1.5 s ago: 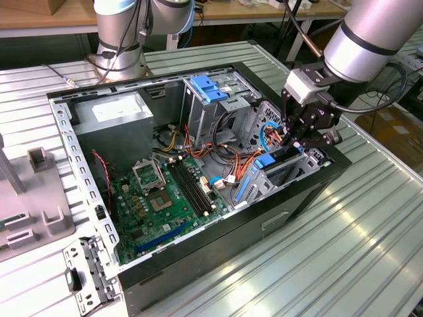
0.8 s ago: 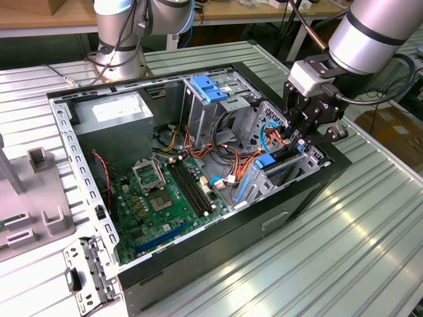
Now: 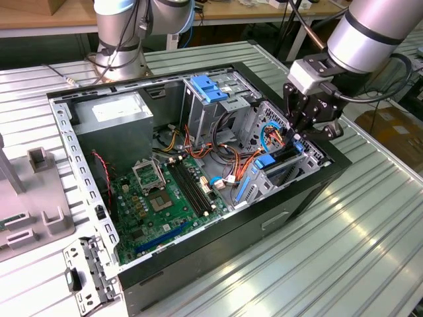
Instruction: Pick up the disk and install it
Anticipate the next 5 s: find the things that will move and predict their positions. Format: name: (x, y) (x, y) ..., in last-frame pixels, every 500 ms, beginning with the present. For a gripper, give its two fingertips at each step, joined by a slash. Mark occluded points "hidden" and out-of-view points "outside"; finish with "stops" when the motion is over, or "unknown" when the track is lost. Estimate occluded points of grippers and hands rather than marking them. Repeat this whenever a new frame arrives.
gripper: (290, 139)/(290, 140) (289, 141)/(289, 141) (288, 142)/(288, 142) (292, 138)/(292, 138) (297, 134)/(297, 135) (301, 130)/(301, 130) (301, 129)/(302, 129) (301, 129)/(302, 129) (301, 129)/(302, 129) (299, 127)/(304, 132) (299, 124)/(305, 132)

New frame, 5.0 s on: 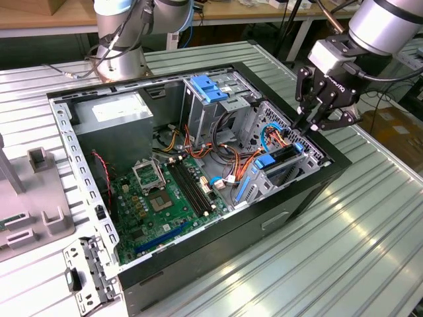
gripper: (299, 124)/(305, 132) (293, 126)/(299, 134) (288, 124)/(295, 132) (286, 124)/(293, 132) (285, 126)/(291, 134) (285, 128)/(291, 137) (286, 134)/(288, 137) (285, 138)/(287, 140) (284, 139)/(286, 141) (284, 141)/(286, 144) (284, 142)/(286, 145)

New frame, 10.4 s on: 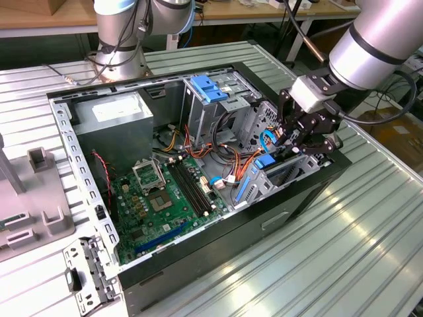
gripper: (282, 145)/(286, 150) (281, 143)/(288, 151) (285, 134)/(291, 143) (284, 134)/(288, 139) (283, 141)/(283, 141) (282, 143)/(282, 144) (281, 144)/(281, 144) (281, 140)/(281, 140) (282, 138)/(282, 138) (285, 140)/(285, 141) (283, 144)/(283, 144)

